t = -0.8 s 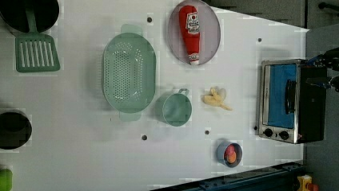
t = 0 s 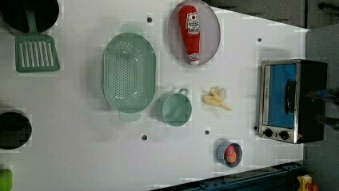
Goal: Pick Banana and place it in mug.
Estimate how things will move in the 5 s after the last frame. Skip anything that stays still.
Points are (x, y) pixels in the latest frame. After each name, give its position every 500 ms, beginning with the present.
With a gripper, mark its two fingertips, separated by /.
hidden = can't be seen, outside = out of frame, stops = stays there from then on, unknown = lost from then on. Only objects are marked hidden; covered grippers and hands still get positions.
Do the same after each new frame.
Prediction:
yellow peeled toy banana: (216, 99) (216, 99) (216, 99) (217, 99) (217, 98) (228, 97) (265, 100) (253, 113) (204, 119) (180, 115) (174, 116)
black robot gripper: (305, 95)/(315, 117) (239, 98)/(252, 116) (224, 94)/(237, 111) (217, 94)/(227, 107) (215, 97)/(221, 105) (227, 95)/(233, 103) (266, 99)/(273, 108) (254, 112)/(262, 122) (205, 117)/(213, 127) (181, 114)/(187, 124) (174, 111)/(183, 126)

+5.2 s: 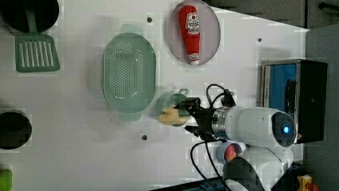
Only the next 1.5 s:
black robot gripper: (173, 107)/(185, 128) (198, 100)/(211, 123) (270, 82)/(282, 111) (330, 90)/(331, 119)

